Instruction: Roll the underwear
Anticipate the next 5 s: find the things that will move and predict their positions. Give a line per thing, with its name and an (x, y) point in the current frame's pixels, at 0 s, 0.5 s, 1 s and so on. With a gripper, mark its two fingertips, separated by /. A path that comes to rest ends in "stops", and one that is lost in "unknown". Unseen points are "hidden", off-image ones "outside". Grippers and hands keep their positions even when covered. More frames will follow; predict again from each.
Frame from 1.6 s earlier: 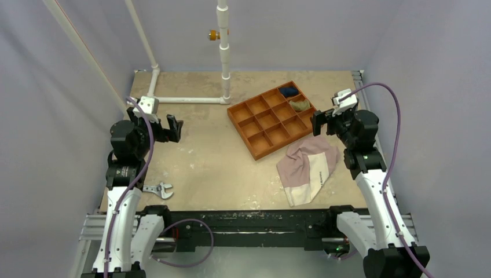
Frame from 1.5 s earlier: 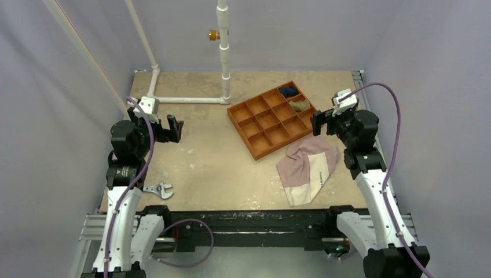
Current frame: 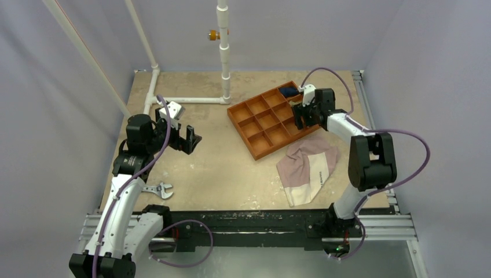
pink underwear with cream waistband: (307, 170) (307, 170) (307, 170) (307, 170) (307, 170) (296, 167) (276, 163) (237, 161) (235, 160) (233, 162) (232, 163)
orange compartment tray: (273, 120) (287, 114) (301, 109) (300, 102) stops
robot's right gripper: (295, 123)/(308, 118) (301, 124)/(304, 124) (319, 124)/(319, 124) (313, 111)/(321, 111) (318, 114)/(335, 105) (300, 161)/(310, 149) (274, 149)/(274, 149) (230, 144)/(235, 130) (242, 148)/(247, 139) (240, 148)/(243, 144) (241, 144)/(244, 140)

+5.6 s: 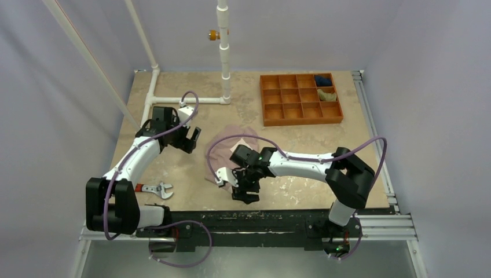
pink underwear with cream waistband: (232, 159) (232, 159) (232, 158) (233, 156) (236, 152) (237, 150) (237, 142) (237, 125) (233, 125) (236, 138) (242, 150)
robot's left gripper: (178, 137)/(195, 147) (177, 137)/(194, 146) (176, 136)/(194, 145) (182, 148)/(196, 162) (209, 156)/(213, 176) (222, 172)/(221, 183) (222, 176)/(222, 176) (220, 123)/(220, 123) (212, 91)/(212, 91) (212, 107)/(212, 107) (215, 104)/(215, 104)
robot's right gripper: (246, 202)/(244, 189) (241, 202)/(240, 191) (240, 202)/(240, 196) (243, 189)/(243, 189) (250, 171)/(250, 171) (252, 171)/(252, 171) (254, 169)/(254, 169) (251, 127)/(251, 127) (260, 85)/(260, 85) (260, 106)/(260, 106) (259, 106)/(259, 106)

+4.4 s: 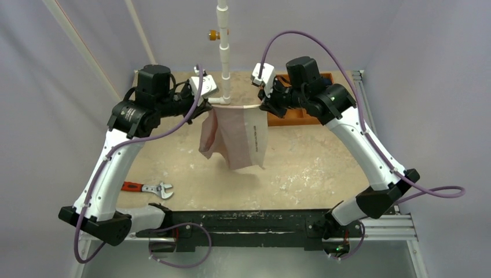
pink underwear with cream waistband: (236, 136) (241, 148) (245, 165) (236, 174) (229, 170) (226, 167) (226, 167) (227, 167) (229, 165) (230, 162) (230, 161)
robot's left gripper: (212, 107)/(212, 107) (215, 103)/(215, 103) (222, 150)/(222, 150) (213, 139)/(213, 139) (200, 133)/(200, 133) (179, 124)/(194, 135) (185, 141)/(197, 155) (189, 161)/(195, 178) (196, 171)/(199, 187) (194, 169)/(197, 184) (199, 159)/(203, 175)
robot's right gripper: (261, 107)/(261, 107) (259, 105)/(259, 105) (264, 136)/(264, 136) (254, 133)/(254, 133) (242, 127)/(244, 125) (249, 132)/(255, 123) (237, 154)/(240, 144) (221, 150)/(224, 143) (223, 142)/(228, 136) (228, 142)/(233, 135) (233, 144)/(239, 135)

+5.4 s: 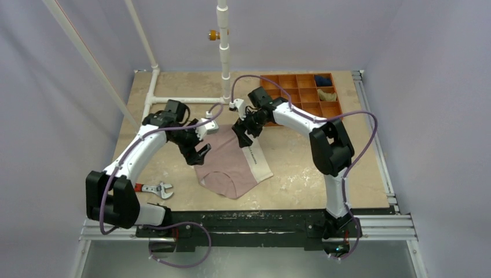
robot's left gripper: (197, 147)/(204, 163) (188, 140)/(199, 155) (188, 142)/(199, 157) (187, 142)/(198, 157) (187, 143)/(198, 158) (186, 144)/(197, 158) (185, 145)/(196, 159) (185, 145)/(197, 160) (185, 146)/(197, 160) (185, 146)/(197, 161) (204, 163)/(209, 182)
robot's right gripper: (240, 146)/(247, 135) (264, 174)/(266, 158) (268, 178)/(269, 168) (265, 173)/(266, 170) (264, 178)/(265, 173) (261, 179)/(262, 173) (265, 183)/(266, 174) (271, 184)/(271, 174) (274, 182)/(274, 176) (274, 179)/(274, 179) (266, 187)/(266, 187)

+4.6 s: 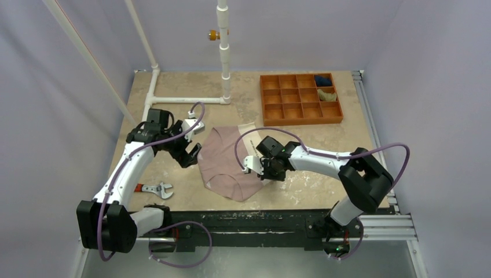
robot's left gripper: (186, 147)/(197, 162) (208, 165)/(211, 185) (231, 183)/(228, 202) (242, 191)/(240, 209) (239, 194)/(239, 199) (238, 197)/(238, 197) (238, 203)/(238, 203) (232, 183)/(232, 183) (234, 157)/(234, 157) (232, 149)/(232, 149) (231, 143)/(231, 143)
robot's right gripper: (274, 180)/(274, 180) (264, 185)/(264, 185) (267, 181)/(267, 181) (268, 182)/(268, 182) (268, 180)/(268, 180) (271, 187)/(271, 187) (275, 195)/(275, 195) (271, 176)/(271, 176) (270, 153)/(270, 153) (271, 144)/(271, 144) (271, 142)/(271, 142)

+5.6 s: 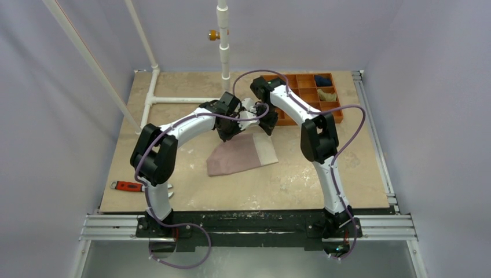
robot's left gripper: (230, 139)/(230, 139) (230, 137)/(230, 137) (227, 137)/(227, 137) (223, 132)/(229, 140) (213, 131)/(223, 144) (203, 150)/(214, 163) (202, 150)/(212, 164) (202, 141)/(215, 150) (201, 146)/(215, 154) (202, 144)/(215, 153) (206, 144)/(219, 154)
robot's right gripper: (269, 134)/(269, 134) (269, 129)/(269, 129) (267, 124)/(268, 123) (269, 128)/(270, 126) (263, 138)/(267, 133) (265, 153)/(270, 146) (261, 165)/(266, 156) (261, 139)/(267, 131) (261, 143)/(265, 138) (263, 142)/(265, 139) (265, 142)/(265, 142)

